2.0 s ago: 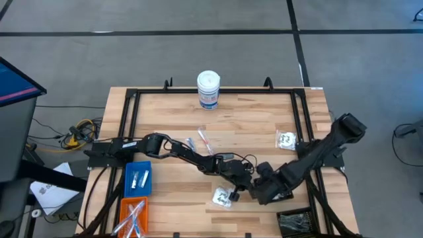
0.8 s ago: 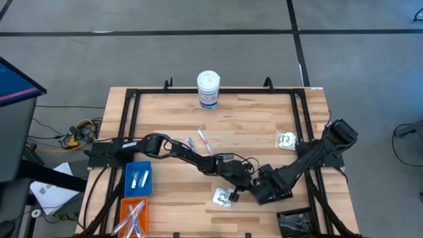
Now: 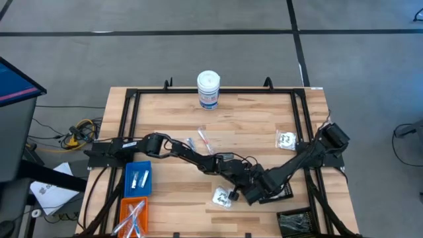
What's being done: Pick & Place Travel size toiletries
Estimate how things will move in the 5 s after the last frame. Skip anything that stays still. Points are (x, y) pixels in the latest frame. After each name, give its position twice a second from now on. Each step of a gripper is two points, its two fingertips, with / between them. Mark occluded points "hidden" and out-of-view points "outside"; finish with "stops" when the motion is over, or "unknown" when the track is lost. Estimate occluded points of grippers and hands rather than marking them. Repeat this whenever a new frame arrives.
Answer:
white plastic-wrapped packet: (286, 140) (286, 140) (286, 140) (286, 140) (286, 140) (286, 140) (286, 140) (286, 140) (281, 141) (269, 143) hidden
robot's left gripper: (255, 192)/(255, 192) (256, 192)/(256, 192) (254, 193)/(254, 193) (248, 182)/(248, 182) (243, 173)/(243, 173) (243, 173)/(243, 173) (243, 173)/(243, 173) (242, 175)/(242, 175) (242, 175)/(242, 175) (242, 172)/(242, 172) (240, 163)/(240, 163)
robot's right gripper: (261, 184)/(261, 184) (259, 178)/(259, 178) (255, 165)/(255, 165) (253, 157)/(253, 157) (259, 144)/(259, 144) (289, 138)/(289, 138) (288, 132)/(288, 132) (288, 133)/(288, 133) (287, 141)/(287, 141) (262, 140)/(262, 140) (265, 138)/(265, 138)

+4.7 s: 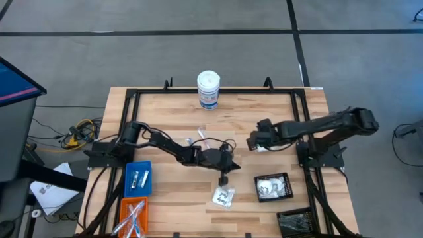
white plastic-wrapped packet: (264, 143) hidden (263, 143) (263, 143) (263, 143) (263, 143) (263, 143) (263, 143) (263, 143) (260, 143) (254, 145)
robot's left gripper: (241, 167)/(241, 167) (240, 164)/(240, 164) (240, 164)/(240, 164) (240, 164)/(240, 164) (239, 164)/(239, 164) (239, 164)/(239, 164) (239, 165)/(239, 165) (239, 165)/(239, 165) (239, 165)/(239, 165) (239, 165)/(239, 165) (235, 150)/(236, 150)
robot's right gripper: (260, 138)/(260, 138) (271, 138)/(271, 138) (270, 138)/(271, 138) (247, 145)/(255, 142) (246, 154)/(255, 150) (268, 146)/(270, 146) (271, 142)/(272, 142) (262, 143)/(265, 142) (269, 143)/(271, 143) (265, 147)/(266, 147) (263, 147)/(263, 147)

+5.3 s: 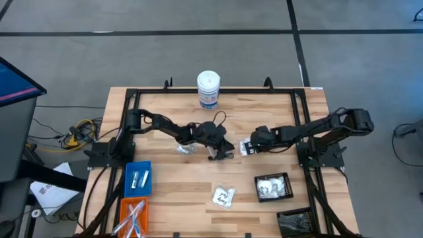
white plastic-wrapped packet: (249, 146) (241, 146) (237, 146) (236, 145) (235, 147) (250, 165) (270, 179) (277, 182) (275, 184) stops
robot's left gripper: (234, 147)/(235, 149) (230, 145)/(233, 152) (231, 145)/(232, 147) (233, 150)/(233, 150) (227, 146)/(227, 146) (240, 164)/(240, 164) (267, 182)/(267, 182) (271, 184)/(271, 184) (271, 186)/(272, 189) (267, 189)/(267, 195) (247, 175)/(248, 180)
robot's right gripper: (255, 148)/(255, 148) (245, 148)/(245, 148) (244, 148)/(244, 148) (243, 151)/(243, 151) (245, 148)/(245, 148) (258, 165)/(258, 165) (283, 175)/(284, 175) (289, 182)/(289, 182) (283, 178)/(283, 178) (275, 186)/(275, 186) (266, 184)/(266, 184)

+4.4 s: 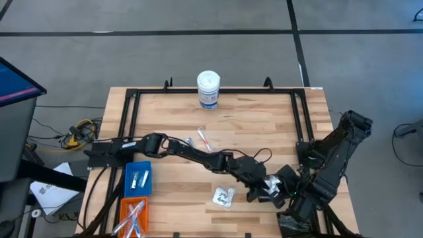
robot's left gripper: (270, 190)/(270, 196) (248, 176)/(248, 182) (246, 172)/(246, 178) (246, 174)/(246, 179) stops
robot's right gripper: (277, 184)/(277, 184) (269, 182)/(269, 182) (269, 190)/(269, 190) (272, 192)/(272, 192) (271, 194)/(271, 194) (270, 190)/(270, 190) (278, 188)/(278, 188) (274, 195)/(274, 195) (286, 190)/(286, 190) (288, 193)/(288, 193) (288, 190)/(288, 190)

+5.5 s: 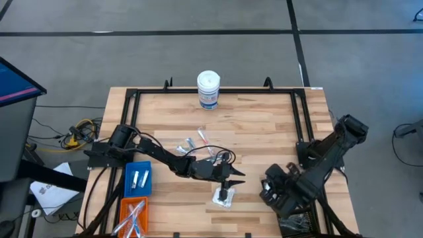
wrapped black comb: (215, 158) (215, 158) (215, 158) (215, 158) (215, 158) (217, 157) (218, 157) (219, 159) (219, 164) stops
robot's left gripper: (246, 176)/(246, 182) (243, 176)/(243, 182) (239, 171)/(240, 177) (222, 156)/(223, 160) (203, 159)/(203, 159) (207, 160)/(208, 166) (209, 159)/(210, 166) (208, 161)/(208, 162) (211, 165)/(211, 165) (207, 170)/(207, 170) (210, 175)/(210, 175)
robot's right gripper: (268, 179)/(268, 179) (249, 157)/(249, 157) (230, 162)/(230, 162) (223, 154)/(223, 154) (225, 150)/(225, 150) (224, 146)/(224, 146) (225, 146)/(225, 146) (225, 146)/(225, 146) (227, 149)/(227, 149) (228, 158)/(228, 158) (228, 157)/(228, 156)

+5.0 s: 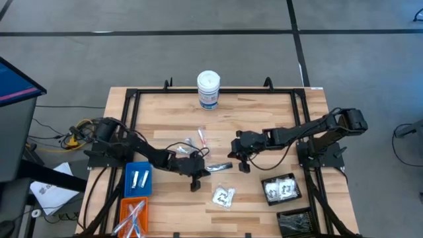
robot's left gripper: (210, 175)/(210, 175) (209, 175)/(209, 175) (209, 173)/(209, 173) (209, 173)/(209, 173) (209, 172)/(209, 172) (209, 170)/(209, 170) stops
robot's right gripper: (228, 157)/(228, 156) (228, 162)/(228, 153) (225, 164)/(225, 156) (226, 170)/(225, 162) (227, 175)/(225, 166) (226, 175)/(225, 168) (225, 175)/(224, 169) (225, 174)/(224, 168) (226, 170)/(226, 164) stops

